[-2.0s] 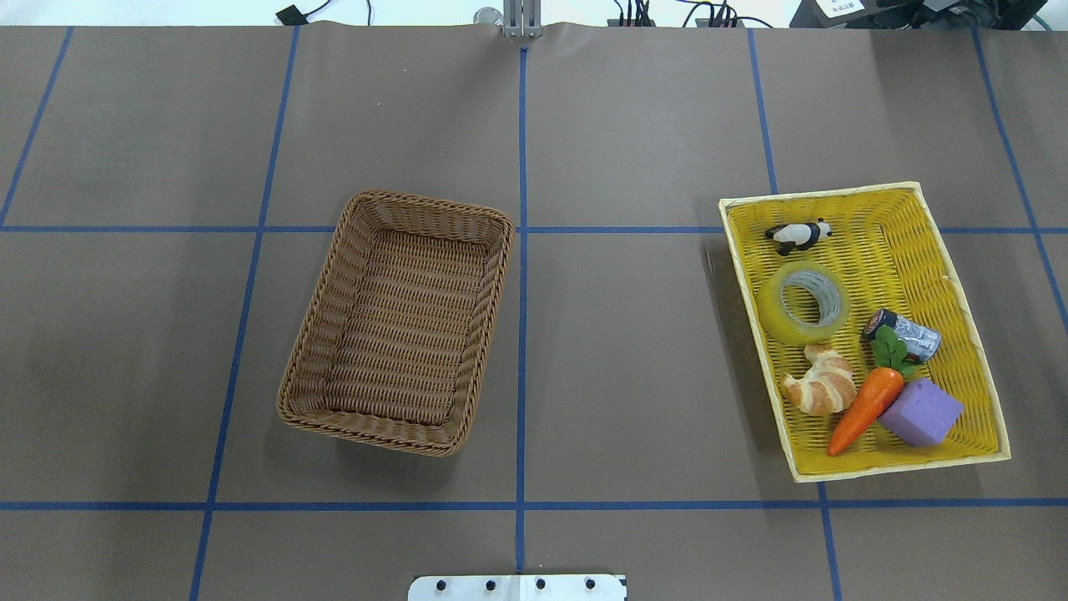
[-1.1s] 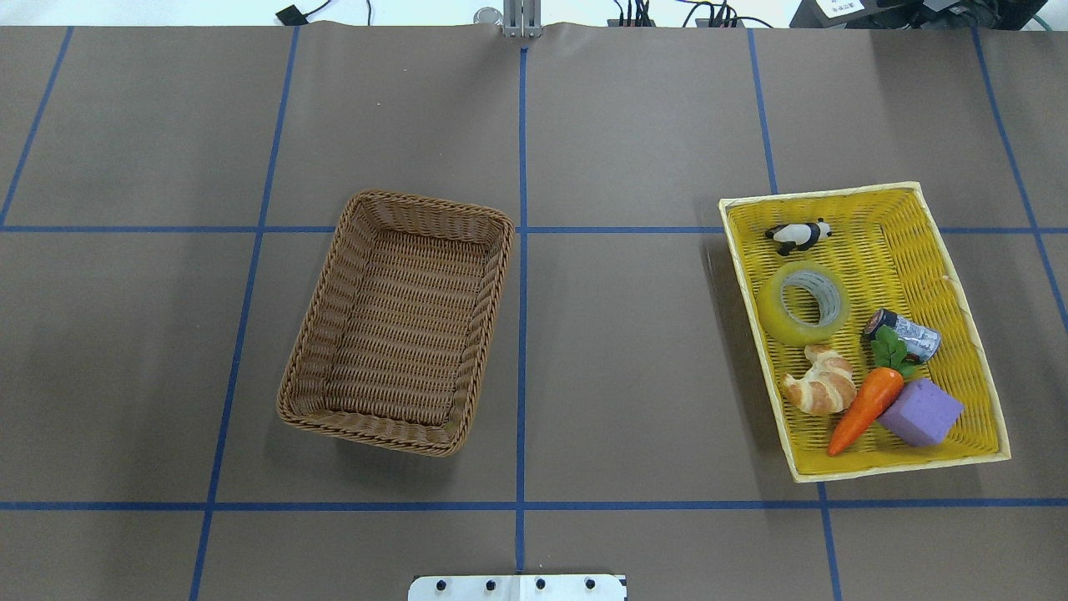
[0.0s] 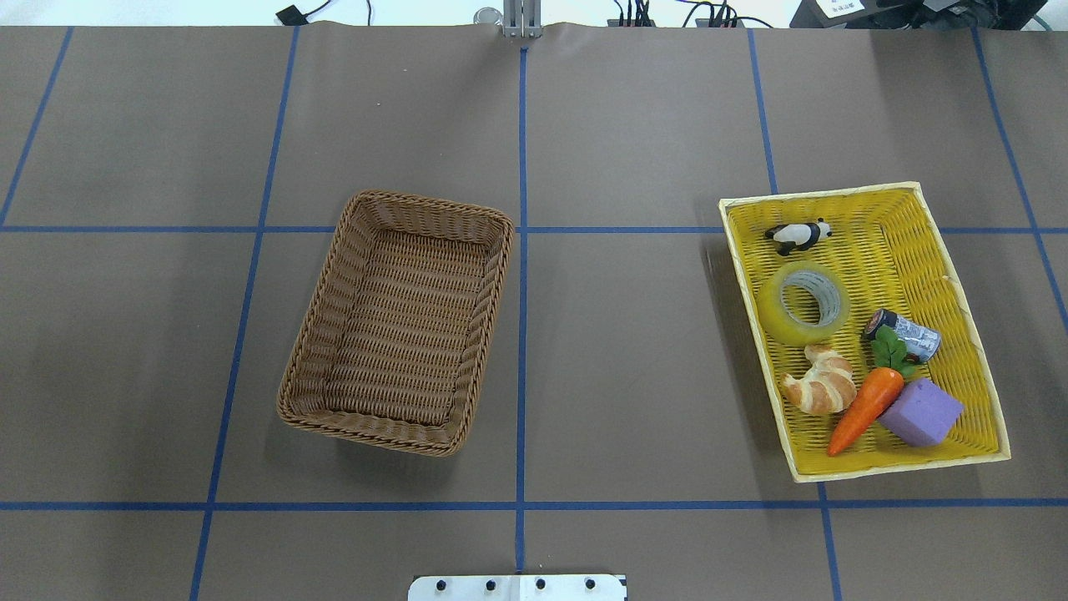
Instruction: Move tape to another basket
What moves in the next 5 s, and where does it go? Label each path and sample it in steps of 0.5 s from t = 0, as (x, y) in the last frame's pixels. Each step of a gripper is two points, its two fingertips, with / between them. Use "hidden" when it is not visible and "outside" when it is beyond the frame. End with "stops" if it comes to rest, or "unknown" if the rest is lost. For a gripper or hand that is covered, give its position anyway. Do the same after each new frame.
yellow tape roll: (803, 302) (803, 302) (803, 302) (803, 302) (803, 302) (803, 302) (803, 302) (803, 302) (807, 286) (808, 244) (795, 191)
robot's right gripper: outside outside (1028, 161)/outside (903, 194)/(950, 166) (833, 247)/(869, 215) (813, 277)/(848, 245) (806, 297)/(839, 265) (808, 302)/(838, 274) (816, 286)/(825, 278) (843, 232)/(851, 226) (839, 191)/(848, 189)

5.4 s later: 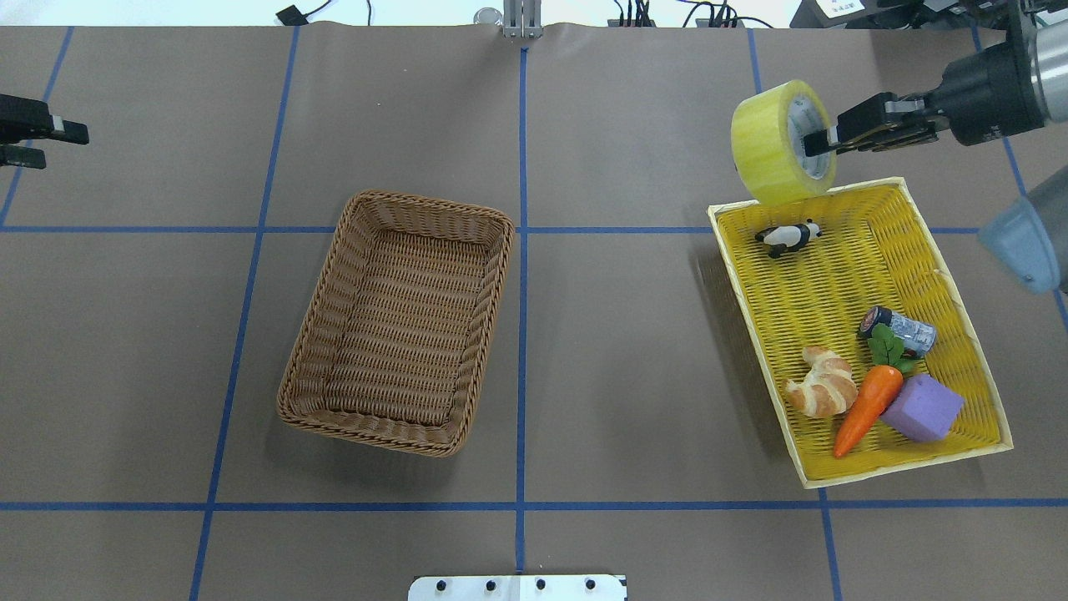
yellow tape roll: (783, 144) (701, 143) (607, 155) (531, 200) (492, 236) (481, 241) (479, 237) (479, 233) (479, 227) (479, 219) (483, 240)
robot's left gripper: (46, 159)/(85, 137) (141, 160)/(166, 132) (251, 167)/(244, 96) (361, 197)/(341, 100) (397, 164)/(361, 46) (442, 176)/(408, 58) (459, 198)/(429, 85) (464, 207)/(435, 96) (471, 212)/(447, 114) (473, 210)/(455, 131) (475, 192)/(469, 165)
robot's right gripper: (808, 152)/(817, 154) (739, 156)/(745, 162) (630, 182)/(635, 193) (545, 232)/(551, 244) (519, 264)/(525, 275) (508, 269)/(515, 281) (504, 263)/(511, 274) (505, 262)/(511, 274) (505, 253)/(512, 265) (504, 244)/(510, 256) (498, 237)/(513, 268)

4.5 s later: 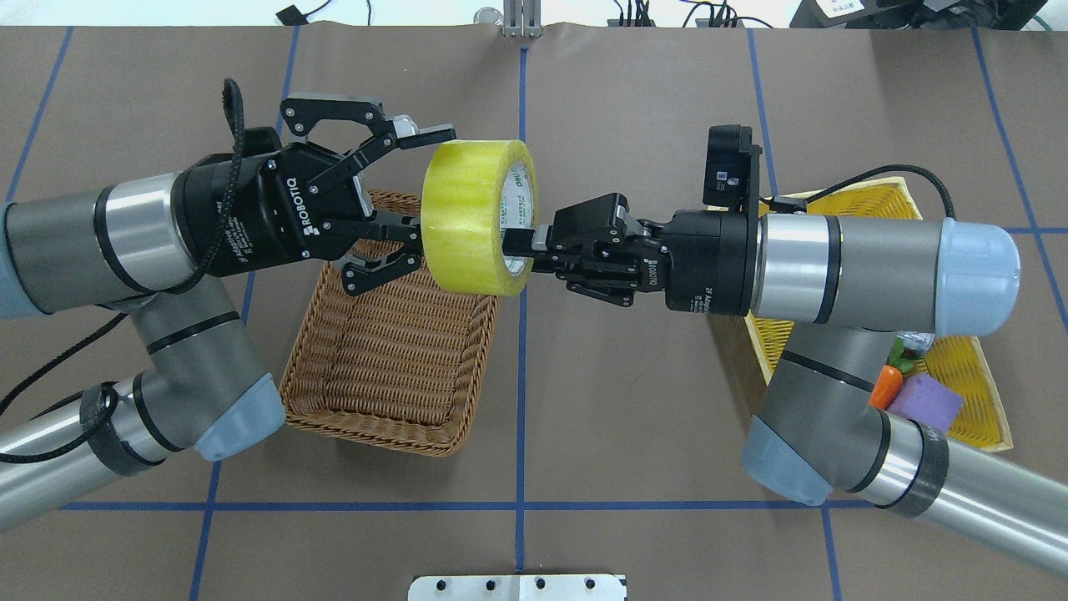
yellow tape roll: (479, 217) (484, 240) (472, 248) (460, 264) (449, 281) (417, 297) (383, 314) (387, 325) (403, 327) stops
robot's left gripper: (473, 211)/(454, 130) (475, 191)/(469, 164) (461, 200)/(455, 173) (441, 233)/(437, 210) (459, 256)/(463, 242) (437, 276)/(448, 268) (401, 296)/(415, 292) (415, 314)/(429, 312) (428, 316)/(442, 313) (345, 280)/(404, 280) (127, 199)/(205, 218)
robot's right gripper: (504, 245)/(510, 257) (498, 237)/(512, 266) (524, 241)/(546, 291) (628, 222)/(647, 260) (784, 97)/(812, 130) (942, 17)/(990, 32) (1052, 59)/outside outside outside outside outside

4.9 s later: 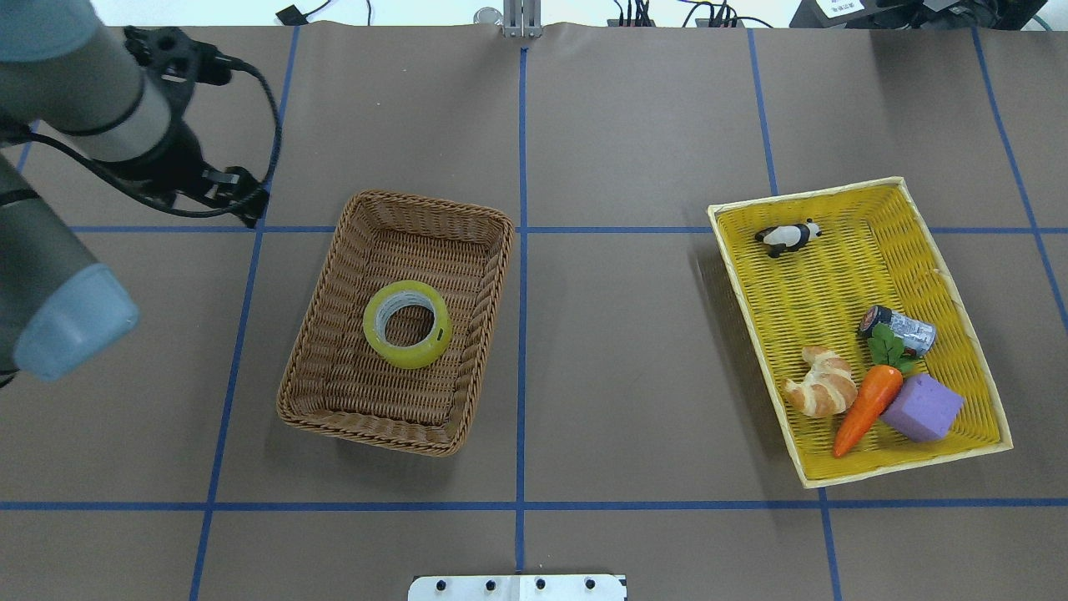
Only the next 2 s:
robot's left gripper: (185, 209)/(261, 225) outside/(17, 211) outside outside outside

